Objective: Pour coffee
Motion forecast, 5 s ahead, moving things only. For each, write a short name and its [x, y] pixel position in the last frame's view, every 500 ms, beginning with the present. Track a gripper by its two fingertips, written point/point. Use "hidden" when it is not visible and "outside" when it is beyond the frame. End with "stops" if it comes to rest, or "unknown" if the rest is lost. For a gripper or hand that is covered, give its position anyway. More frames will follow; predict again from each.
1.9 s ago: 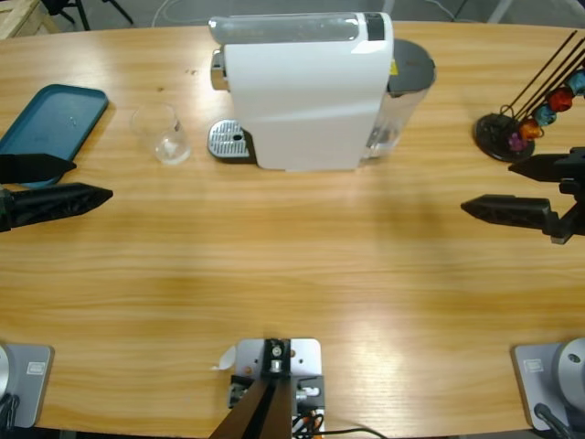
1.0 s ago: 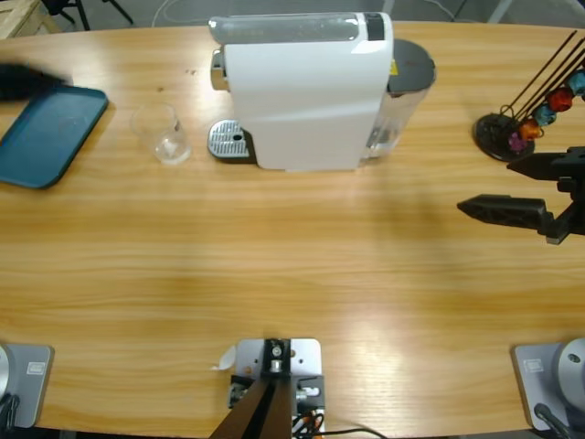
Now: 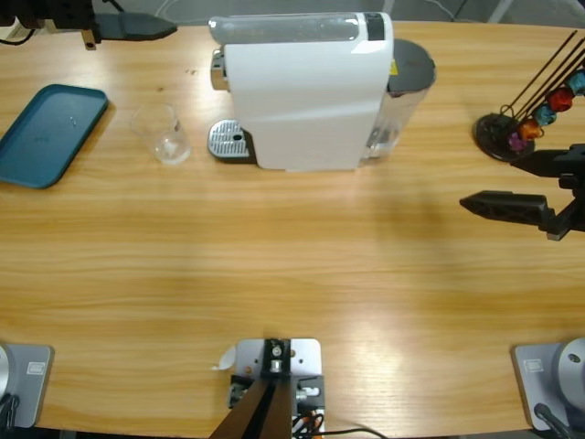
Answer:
robot's left gripper: [152, 28]/outside [172, 41]/outside [185, 27]/outside [197, 21]/outside [201, 13]/[201, 13] [199, 21]/[199, 21] outside [168, 30]/outside [186, 30]/outside [196, 12]/[196, 12] [197, 12]/[197, 12]
robot's right gripper: [484, 202]/[531, 166] [484, 202]/[531, 166] [485, 202]/[531, 166] [486, 201]/[530, 167] [504, 187]/[514, 179] [508, 184]/[508, 184] [508, 186]/[508, 186] [495, 196]/[521, 176] stops

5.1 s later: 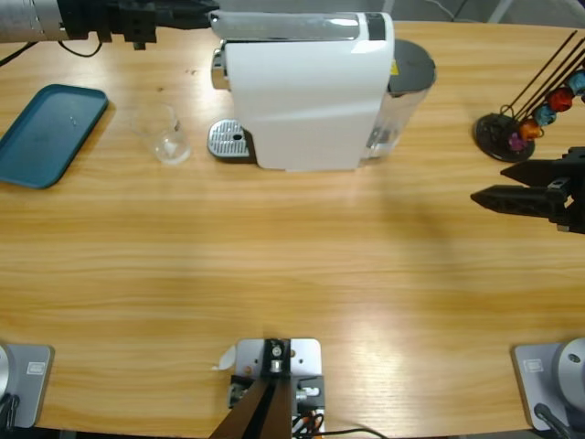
silver coffee machine lever: [284, 26] [322, 14] [353, 5] stops
robot's left gripper: [197, 7]/[197, 7] outside outside outside outside outside outside outside outside outside outside/[3, 158]
robot's right gripper: [495, 196]/[521, 176] [495, 197]/[521, 176] [503, 185]/[547, 161] [563, 92]/outside outside outside outside outside outside outside outside

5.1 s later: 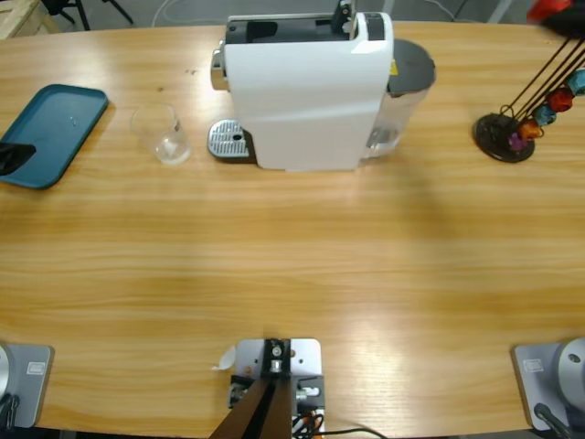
red coffee capsule: [548, 5] [370, 46] [262, 51] [256, 3] [242, 19] [214, 23] [220, 10] [234, 13] [247, 18] [254, 23] hidden
robot's left gripper: outside/[5, 160] outside/[8, 164] outside/[13, 173] stops
robot's right gripper: [578, 14]/[578, 14] [410, 61]/[410, 61] [276, 33]/[276, 33] outside [263, 5]/[263, 5] [237, 5]/[237, 5] outside outside [263, 8]/[263, 8] [268, 37]/outside [265, 38]/outside

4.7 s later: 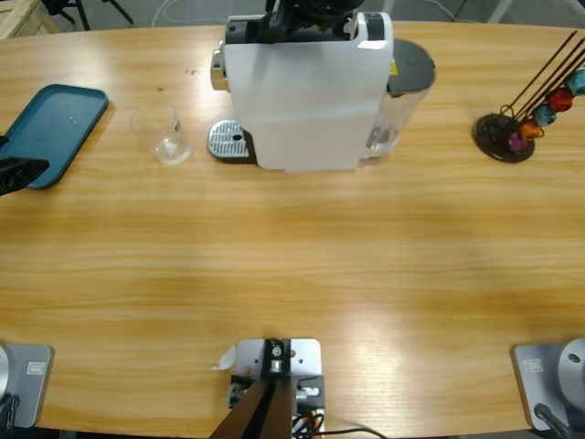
silver coffee machine lever: [354, 5] [354, 5] [354, 5] [353, 5] [345, 4] [329, 5] [296, 13] [283, 27] stops
robot's left gripper: outside/[16, 175] outside/[17, 178] outside/[17, 178] outside/[17, 178] outside/[18, 178] outside/[18, 178] outside/[18, 179] outside/[18, 179] outside/[20, 179] outside/[44, 132] [87, 85]/[134, 103]
robot's right gripper: [262, 56]/outside outside outside outside outside outside outside [225, 4]/[225, 4] [227, 27]/[227, 27] [352, 112]/[424, 39] [454, 214]/[507, 144]

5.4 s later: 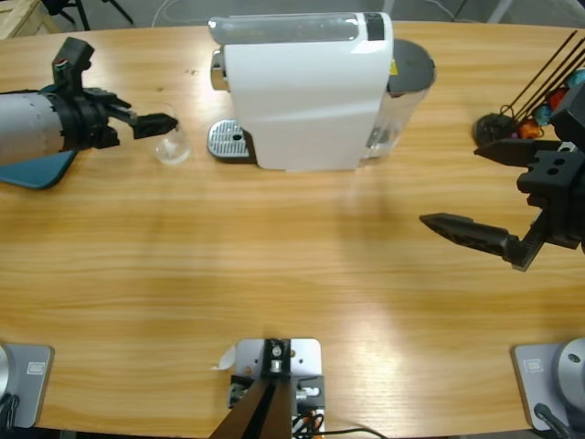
clear glass cup: [161, 134] [161, 134] [161, 133] [162, 134] [167, 134] [186, 127] [206, 120] [216, 115] stops
robot's left gripper: [119, 107]/[163, 124] [130, 107]/[174, 122] [144, 118]/[177, 130] [153, 127]/[167, 132] [160, 107]/[174, 116] [197, 104]/[210, 112] [199, 94]/[236, 119] [196, 102]/[232, 127] [143, 98]/[183, 128] outside/[31, 185] outside/[41, 191]
robot's right gripper: [446, 223]/[497, 156] [440, 223]/[492, 158] [440, 226]/[491, 161] [440, 226]/[491, 161] [442, 226]/[493, 161] [454, 229]/[504, 164] [455, 227]/[506, 162] [455, 228]/[506, 163] [455, 229]/[506, 164] [486, 62]/[486, 62] outside

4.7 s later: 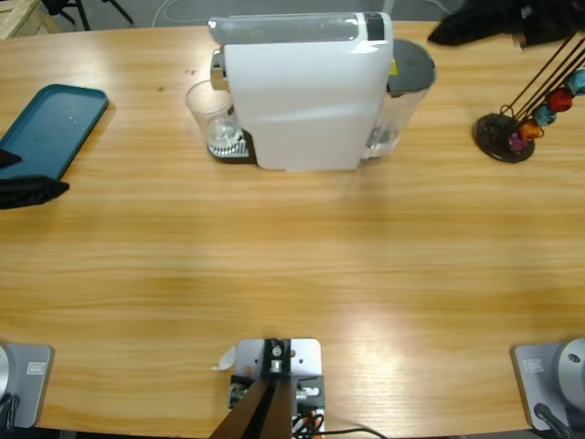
robot's right gripper: [466, 15]/[466, 15] outside outside outside outside [379, 4]/[379, 4] [387, 11]/[387, 11] [386, 9]/[386, 9] [389, 21]/[389, 21] outside outside

